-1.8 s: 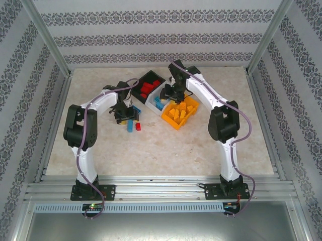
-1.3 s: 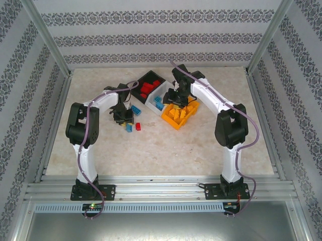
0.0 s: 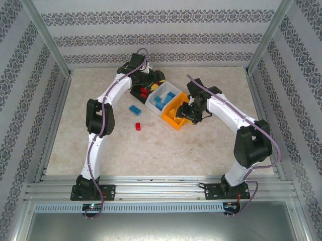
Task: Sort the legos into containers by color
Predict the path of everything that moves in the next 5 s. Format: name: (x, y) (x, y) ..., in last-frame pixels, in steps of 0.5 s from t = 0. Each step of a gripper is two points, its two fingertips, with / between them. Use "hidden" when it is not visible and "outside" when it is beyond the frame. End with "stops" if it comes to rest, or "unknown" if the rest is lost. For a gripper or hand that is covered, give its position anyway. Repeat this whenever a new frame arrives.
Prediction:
small red lego brick: (138, 127) (138, 127) (138, 127) (139, 127) (140, 124) (146, 110) (151, 80) (150, 87) stops
robot's left gripper: (157, 86)/(164, 80) (134, 97)/(143, 91) (105, 117)/(115, 111) (101, 119)/(110, 112) (102, 119)/(111, 112) (103, 121)/(112, 114) (105, 122)/(114, 115) (109, 124)/(118, 117) (115, 120)/(125, 113) (120, 113)/(131, 106) (122, 106)/(136, 103)
robot's right gripper: (179, 118)/(187, 122) (159, 118)/(169, 120) (134, 121)/(144, 121) (136, 127)/(145, 127) (138, 126)/(141, 126) (145, 109)/(149, 110) (151, 78)/(154, 80) (152, 73)/(156, 80) (153, 74)/(160, 80) (170, 95)/(180, 101) (180, 115)/(192, 121)

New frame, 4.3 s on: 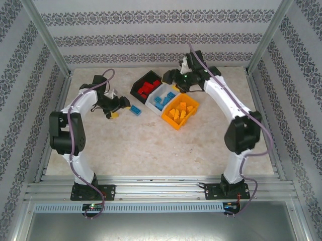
blue studded lego brick: (135, 110) (135, 110) (135, 110) (135, 110) (135, 110) (134, 110) (137, 107) (148, 95) (162, 97) (166, 98) (166, 98)
robot's left gripper: (119, 115)/(129, 108) (121, 107)/(134, 102) (126, 107)/(140, 108) (127, 108)/(141, 111) (128, 110)/(141, 114) (128, 110)/(138, 114) (134, 110)/(143, 112) (147, 98)/(156, 94) (160, 95)/(169, 88) (160, 93)/(169, 86) (146, 87)/(155, 80)
robot's right gripper: (163, 82)/(172, 88) (178, 111)/(189, 117) (180, 117)/(193, 123) (181, 120)/(194, 126) (178, 117)/(191, 123) (178, 117)/(191, 123) (177, 116)/(191, 122) (180, 117)/(194, 124) (183, 117)/(196, 124) (183, 117)/(196, 124) (177, 118)/(191, 124)

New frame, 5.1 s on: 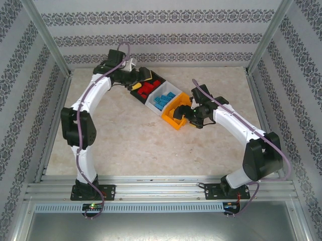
robot's left gripper: (141, 85)/(151, 78) (122, 94)/(136, 88) (111, 103)/(126, 99) (103, 105)/(120, 103) (95, 111)/(113, 109) (89, 109)/(108, 107) (87, 109)/(106, 106) (88, 114)/(106, 112) (93, 113)/(111, 112) (94, 116)/(111, 116) (93, 113)/(110, 112)
robot's right gripper: (175, 118)/(189, 124) (165, 115)/(180, 121) (172, 111)/(189, 114) (184, 111)/(201, 108) (190, 104)/(209, 101) (218, 105)/(237, 108) (211, 109)/(228, 111) (208, 108)/(225, 108) stops

